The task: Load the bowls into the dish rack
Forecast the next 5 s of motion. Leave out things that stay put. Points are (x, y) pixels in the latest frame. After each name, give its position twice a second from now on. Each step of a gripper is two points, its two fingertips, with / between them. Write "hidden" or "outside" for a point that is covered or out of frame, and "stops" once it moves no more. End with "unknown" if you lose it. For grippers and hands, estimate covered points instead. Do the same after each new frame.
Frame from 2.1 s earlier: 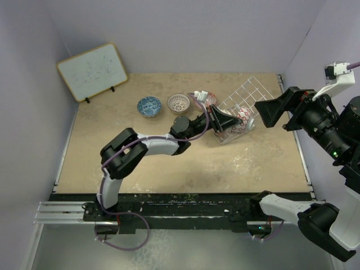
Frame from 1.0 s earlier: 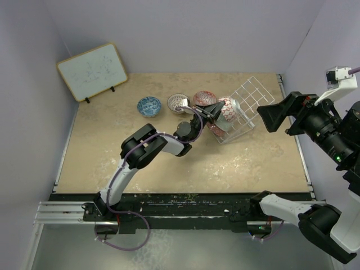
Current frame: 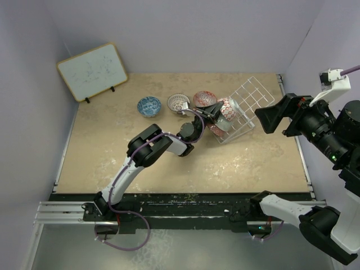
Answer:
red and white diamond-patterned bowl: (228, 109) (226, 112) (225, 114) stops
robot's left gripper: (221, 102)/(221, 102) (219, 106)/(219, 106) (219, 107)/(219, 106) (219, 112)/(216, 100) (216, 116)/(216, 102) (205, 122)/(208, 108) (175, 95)/(187, 87) (158, 94)/(175, 96) (147, 100)/(159, 105) (154, 108)/(163, 113) (152, 111)/(158, 114)

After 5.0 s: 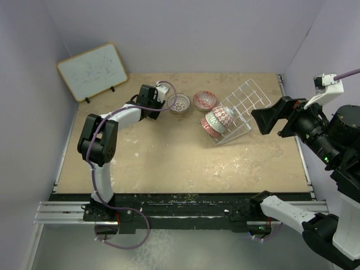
blue bowl with dotted white exterior: (149, 106) (149, 106) (160, 105) (178, 103) (211, 101) (228, 100) (229, 102) (228, 104) (229, 107) (229, 110) (228, 112)
robot's left gripper: (153, 111)/(157, 114) (154, 111)/(154, 111) (159, 107)/(159, 107) (174, 99)/(174, 99) (209, 100)/(209, 100) (223, 97)/(223, 97) (224, 97)/(224, 97) (223, 99)/(223, 99) (225, 102)/(225, 102) (224, 105)/(224, 105) (223, 107)/(223, 106)
robot's right gripper: (253, 108)/(278, 106) (257, 109)/(281, 108) (259, 109)/(284, 108) (260, 109)/(285, 107) (264, 110)/(288, 107) (267, 113)/(291, 110) (268, 115)/(292, 112) (270, 117)/(294, 114) (271, 117)/(295, 115) (267, 117)/(291, 115) (265, 118)/(289, 116)

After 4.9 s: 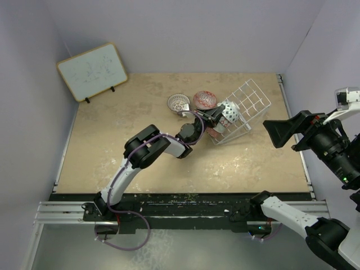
robot's left gripper: (223, 106)/(223, 106) (222, 110)/(221, 109) (221, 111)/(220, 106) (213, 112)/(213, 103) (193, 102)/(197, 92) (181, 89)/(196, 93) (172, 105)/(184, 116) (178, 106)/(186, 119) (178, 107)/(184, 116) (181, 113)/(182, 114) (179, 116)/(179, 116)
robot's right gripper: (265, 118)/(289, 116) (263, 117)/(287, 116) (263, 118)/(287, 116) (261, 116)/(284, 115) (259, 115)/(283, 113) (259, 115)/(283, 113) (259, 115)/(282, 113) (257, 113)/(281, 112) (258, 112)/(282, 112) (261, 114)/(286, 113) (263, 115)/(288, 114)

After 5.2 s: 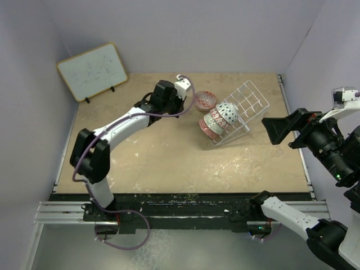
cream bowl with brown lattice pattern: hidden (203, 98) (225, 98) (230, 100) (235, 102) (237, 103) (237, 104) (237, 105) (235, 107) (235, 106) (236, 104)
robot's left gripper: (182, 108)/(183, 109) (206, 97)/(207, 97) (230, 93)/(229, 93) (236, 92)/(236, 92) (237, 94)/(237, 94) (236, 98)/(236, 98) (236, 99)/(236, 99) (237, 98)/(237, 97) (234, 99)/(235, 97) (235, 96)/(235, 96) (237, 95)/(237, 95)
robot's right gripper: (264, 115)/(288, 115) (269, 115)/(292, 114) (268, 116)/(292, 114) (270, 120)/(293, 118) (272, 122)/(295, 121) (271, 123)/(294, 122) (269, 124)/(292, 123) stops

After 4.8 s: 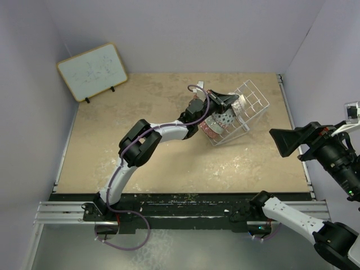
cream bowl with brown lattice pattern: (235, 105) (238, 102) (235, 95) (234, 96) (234, 101) (234, 100) (235, 101) (236, 102) stops
robot's left gripper: (236, 96)/(236, 96) (238, 94)/(238, 94) (234, 87)/(234, 87) (230, 93)/(230, 93) (230, 94)/(230, 94) (231, 94)/(231, 94) (234, 95)/(234, 93) stops
robot's right gripper: (271, 126)/(293, 125) (270, 126)/(293, 125) (270, 126)/(292, 125) (272, 126)/(294, 126) (275, 131)/(297, 130) stops

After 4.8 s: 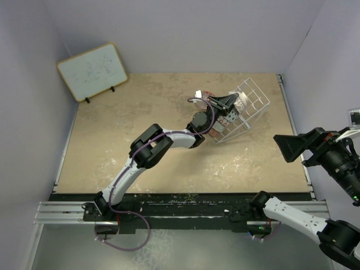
robot's left gripper: (236, 95)/(236, 94) (238, 95)/(237, 91) (238, 95)/(238, 88) (238, 94)/(237, 85) (235, 97)/(235, 87) (228, 102)/(232, 89) (219, 103)/(223, 90) (213, 106)/(219, 94) (212, 105)/(218, 94) (212, 109)/(218, 98) (214, 108)/(220, 97)

